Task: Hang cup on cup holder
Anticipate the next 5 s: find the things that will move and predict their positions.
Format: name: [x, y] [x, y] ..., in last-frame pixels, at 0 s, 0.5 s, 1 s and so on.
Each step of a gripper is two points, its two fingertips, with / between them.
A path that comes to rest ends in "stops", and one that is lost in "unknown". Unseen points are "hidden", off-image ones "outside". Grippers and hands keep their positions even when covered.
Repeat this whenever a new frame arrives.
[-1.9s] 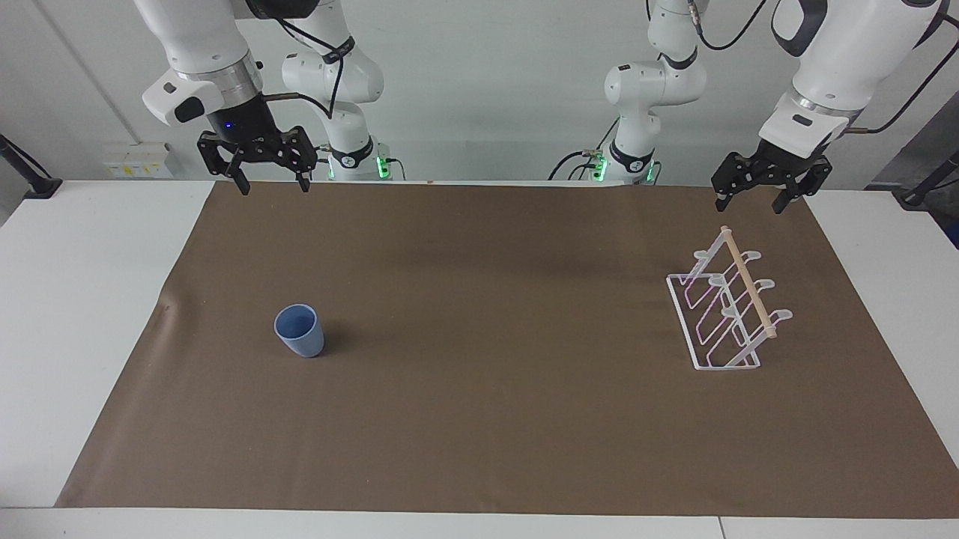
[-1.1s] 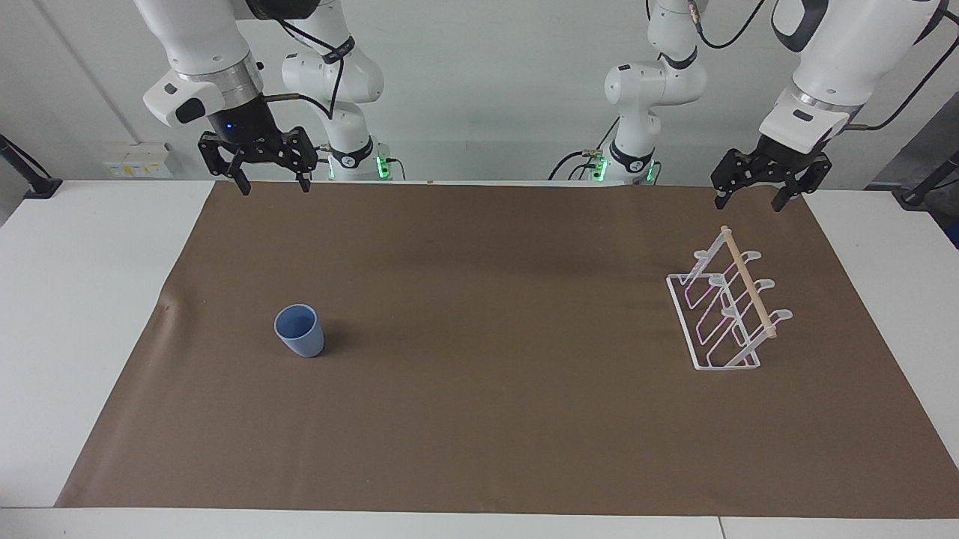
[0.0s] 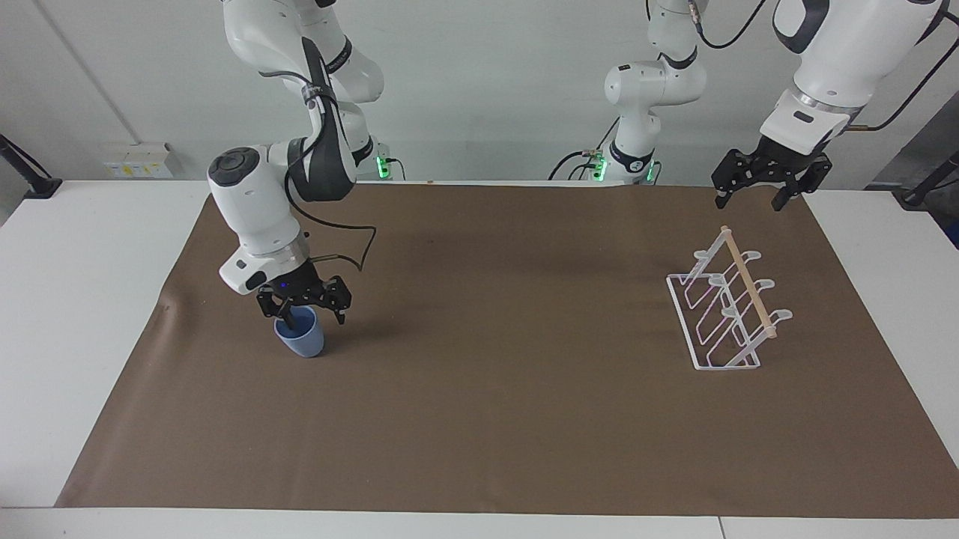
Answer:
blue plastic cup: [300, 331] [300, 331] [302, 327] [320, 309] [416, 269] [497, 239] [563, 220] [594, 210] [611, 199] stops
robot's left gripper: [723, 205]/[776, 206] [723, 205]/[776, 206] [723, 204]/[776, 206] [723, 204]/[776, 206] [723, 204]/[776, 206] [723, 204]/[776, 206] [722, 203]/[774, 205] [707, 198]/[745, 191] [714, 203]/[714, 176] [702, 212]/[679, 179] [667, 209]/[646, 178]
robot's right gripper: [293, 327]/[340, 322] [312, 336]/[345, 333] [318, 322]/[320, 322] [329, 295]/[332, 295] [426, 245]/[428, 243] [525, 205]/[527, 202] [592, 183]/[593, 181] [607, 176]/[609, 174] stops

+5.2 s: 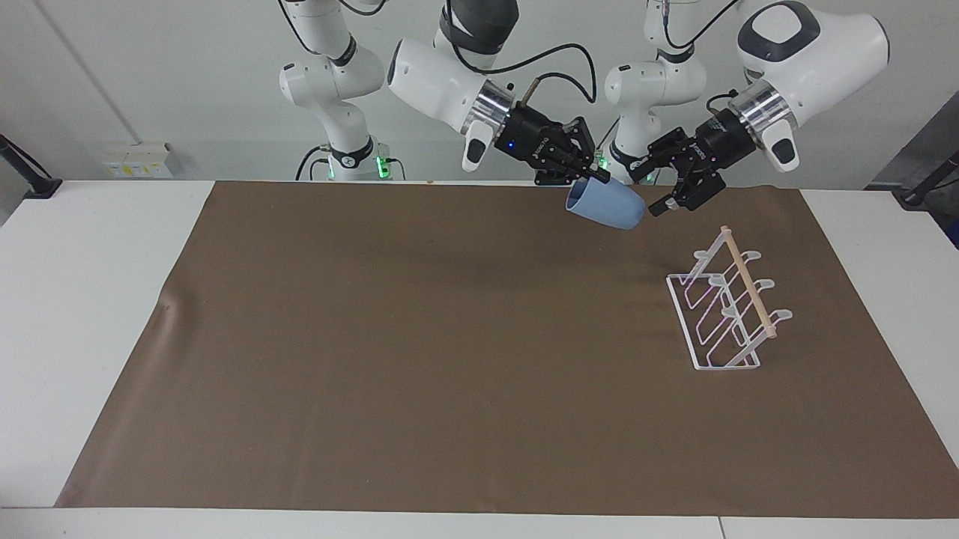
blue plastic cup: [605, 204] [605, 204] [605, 204] [605, 205] [602, 205] [601, 207] [596, 205] [602, 208] [624, 216] [677, 237] [738, 269]
robot's left gripper: [649, 213]/[631, 182] [652, 222]/[629, 193] [641, 223]/[621, 196] [634, 225]/[616, 200] [625, 226]/[611, 205] [624, 226]/[611, 206] [621, 225]/[609, 205] [627, 227]/[614, 208] [663, 238]/[653, 220] [725, 254]/[723, 236] [765, 278]/[768, 259]
robot's right gripper: [608, 179]/[610, 177] [608, 179]/[609, 177] [607, 180]/[609, 178] [606, 182]/[607, 180] [604, 183]/[606, 182] [602, 185]/[608, 179] [586, 195]/[615, 162] [576, 201]/[607, 170] [521, 221]/[554, 196] [450, 226]/[483, 211] [342, 211]/[383, 204]

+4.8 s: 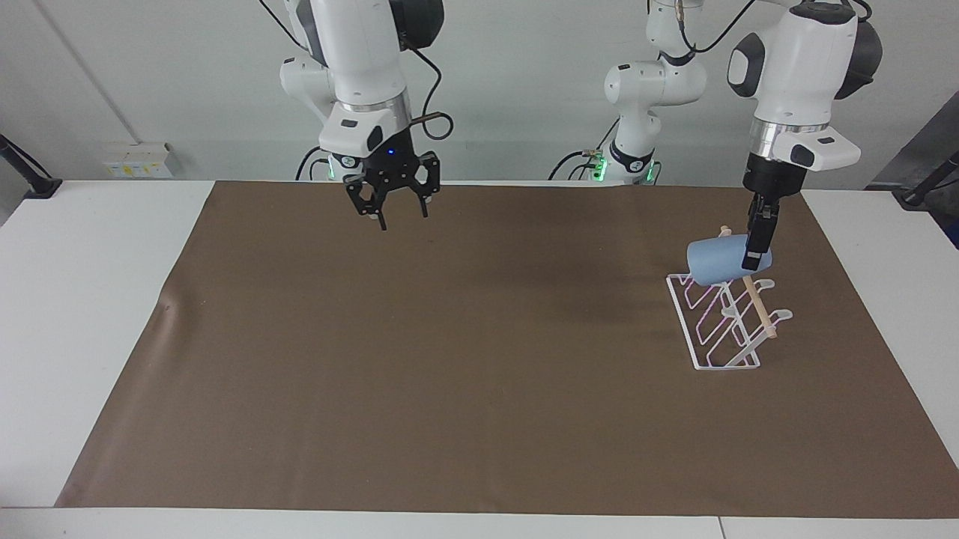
blue plastic cup: [728, 259] [752, 284] [761, 293] [753, 303] [741, 305] [721, 323] [717, 324] stops
robot's left gripper: [754, 267]/[755, 249] [774, 292]/[781, 273] [781, 302]/[792, 281] [771, 312]/[782, 290] [761, 313]/[772, 291] [747, 315]/[761, 290] [744, 314]/[766, 287] [707, 309]/[739, 289] [688, 272]/[732, 259] [697, 232]/[748, 228] [722, 216]/[774, 215]
robot's right gripper: [369, 221]/[408, 211] [308, 190]/[350, 186] [291, 189]/[339, 188] [280, 187]/[335, 188] [270, 183]/[324, 184] [272, 181]/[326, 181] [270, 179]/[324, 180] [270, 179]/[324, 179] [267, 180]/[321, 179] [256, 182]/[312, 178] [252, 187]/[309, 183]

